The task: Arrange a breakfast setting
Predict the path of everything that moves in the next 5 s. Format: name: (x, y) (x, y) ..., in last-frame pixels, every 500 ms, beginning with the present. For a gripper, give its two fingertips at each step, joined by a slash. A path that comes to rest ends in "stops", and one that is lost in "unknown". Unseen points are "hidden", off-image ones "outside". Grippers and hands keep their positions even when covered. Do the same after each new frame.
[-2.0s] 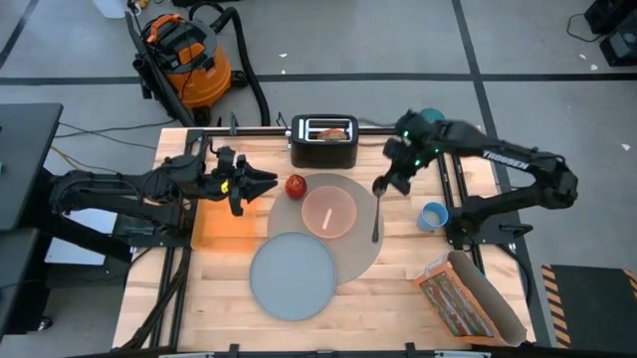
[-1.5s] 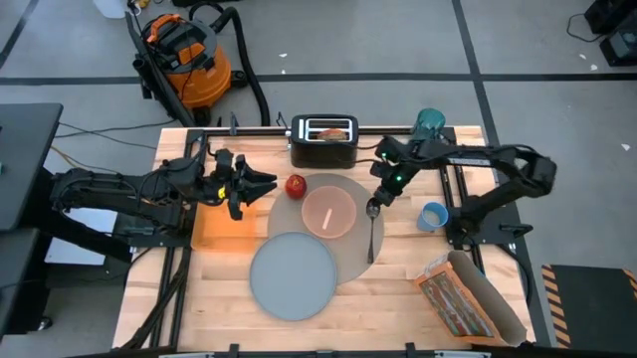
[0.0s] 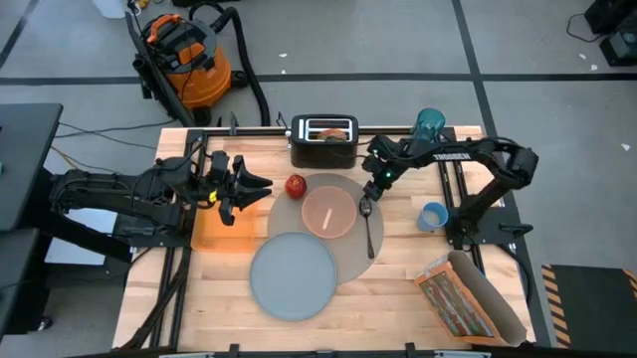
bagel half: (331, 139) (331, 139) (331, 139) (331, 139) (331, 139) (328, 155) (319, 194) (311, 234) (301, 265) (290, 281) (285, 276)
robot's left gripper: (273, 183)/(272, 191) (273, 174)/(273, 182) (273, 168)/(274, 175) (274, 176)/(275, 183) (274, 171)/(275, 178) (274, 171)/(275, 179) (274, 171)/(275, 179) (251, 180)/(246, 190) (249, 210)/(241, 219) (256, 219)/(249, 228) (239, 205)/(232, 216)
robot's right gripper: (364, 198)/(367, 195) (359, 166)/(362, 161) (337, 139)/(340, 130) (329, 137)/(333, 127) (328, 139)/(330, 133) (331, 130)/(332, 126) (331, 136)/(332, 133) (312, 220)/(313, 217) (300, 272)/(300, 269) (286, 270)/(287, 268) (284, 262)/(286, 259)

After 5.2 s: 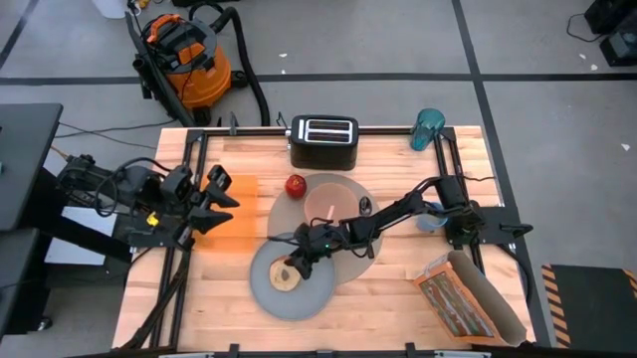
orange cereal box: (469, 300) (469, 300) (469, 300) (469, 300) (469, 300) (469, 300) (469, 300) (469, 300) (454, 297) (419, 291) (399, 286)
robot's left gripper: (238, 204)/(231, 215) (244, 195)/(242, 204) (257, 164)/(259, 171) (297, 170)/(299, 176) (304, 179)/(305, 185) (304, 183)/(305, 189) (304, 183)/(305, 189) (304, 186)/(305, 192) (307, 207)/(306, 214) (326, 230)/(323, 245) (339, 240)/(333, 258)
robot's right gripper: (285, 264)/(287, 260) (309, 257)/(310, 250) (372, 234)/(375, 228) (417, 272)/(423, 270) (458, 299)/(468, 297) (453, 292)/(463, 287) (463, 289)/(472, 285) (456, 286)/(465, 281) (442, 287)/(443, 287) (401, 273)/(401, 273) (373, 274)/(373, 274)

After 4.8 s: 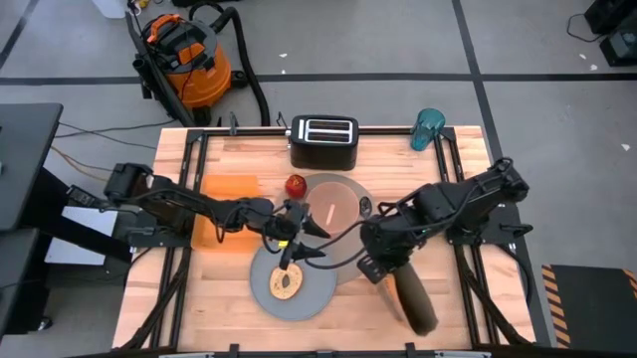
orange cereal box: (402, 285) (395, 286) (396, 289) (399, 292) (397, 292) (394, 287) (392, 282) (386, 272) (362, 233) (320, 162) (283, 99)
robot's left gripper: (331, 238)/(326, 255) (355, 241)/(348, 260) (376, 253)/(365, 271) (375, 255)/(361, 271) (376, 262)/(361, 278) (371, 269)/(357, 282) (367, 264)/(365, 266) (367, 255)/(367, 255) (330, 215)/(330, 215) (282, 134)/(282, 135) (230, 87)/(230, 87)
robot's right gripper: (382, 273)/(382, 273) (372, 279)/(372, 279) (372, 279)/(372, 279) (379, 288)/(379, 288) (375, 285)/(375, 285) (367, 276)/(367, 276) (372, 278)/(375, 271) (416, 250)/(419, 245) (426, 232)/(430, 225) (368, 219)/(374, 206) (335, 181)/(347, 161)

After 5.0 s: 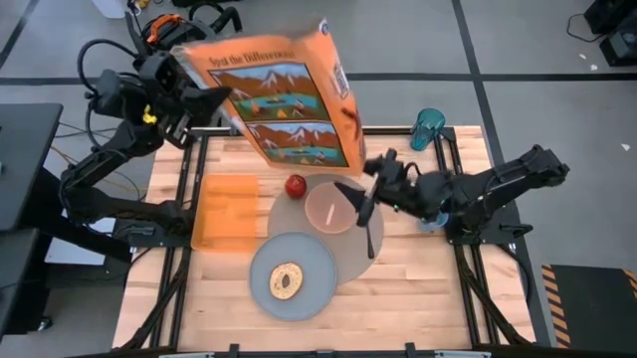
orange cereal box: (283, 99) (290, 88) (305, 74) (320, 84) (354, 109) (388, 145) (403, 165) (404, 178) (396, 187) (378, 190) (363, 190)
robot's left gripper: (230, 87)/(230, 87) (237, 74)/(237, 74) (265, 70)/(265, 70) (274, 77)/(271, 87) (271, 108)/(270, 124) (262, 126)/(268, 135) (274, 133)/(283, 140) (298, 149)/(307, 158) (298, 152)/(306, 162) (281, 158)/(288, 169) (264, 159)/(271, 172)
robot's right gripper: (335, 181)/(347, 161) (334, 165)/(341, 136) (352, 135)/(357, 111) (366, 129)/(371, 110) (407, 153)/(408, 135) (439, 171)/(437, 155) (445, 181)/(443, 166) (439, 191)/(438, 175) (432, 192)/(430, 175) (414, 197)/(411, 180) (398, 194)/(395, 177)

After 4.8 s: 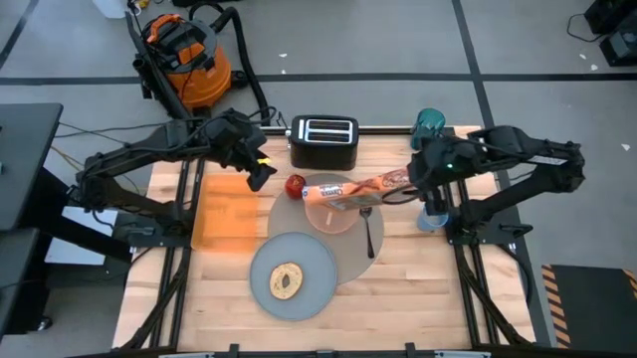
robot's left gripper: (269, 160)/(277, 171) (260, 158)/(267, 170) (259, 157)/(266, 170) (259, 157)/(266, 170) (259, 157)/(266, 169) (258, 158)/(266, 170) (258, 158)/(266, 170) (258, 158)/(266, 170) (252, 157)/(259, 169) (257, 151)/(263, 163) (265, 149)/(271, 161)
robot's right gripper: (403, 194)/(400, 177) (392, 191)/(389, 175) (390, 190)/(387, 173) (400, 194)/(396, 177) (396, 184)/(394, 167) (395, 192)/(392, 175) (405, 194)/(402, 177) (381, 191)/(378, 174) (378, 195)/(375, 178) (402, 185)/(401, 168) (410, 195)/(409, 179)

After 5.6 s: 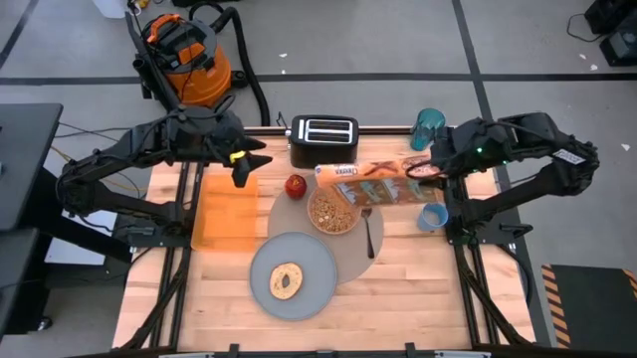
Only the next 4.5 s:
orange cereal box: (381, 183) (392, 181) (401, 179) (409, 173) (421, 162) (450, 124) (443, 103) (392, 107) (360, 111) (352, 108)
robot's left gripper: (266, 147)/(272, 159) (270, 139)/(276, 152) (274, 117)/(278, 129) (275, 114)/(275, 128) (273, 108)/(273, 123) (275, 109)/(277, 125) (307, 114)/(312, 136) (346, 138)/(346, 163) (337, 119)/(335, 139) (326, 115)/(326, 116)
robot's right gripper: (420, 186)/(419, 169) (426, 188)/(426, 172) (437, 186)/(437, 172) (444, 186)/(443, 172) (464, 180)/(459, 166) (488, 159)/(481, 142) (467, 153)/(460, 135) (425, 152)/(420, 135) (400, 157)/(398, 140) (390, 153)/(391, 134)

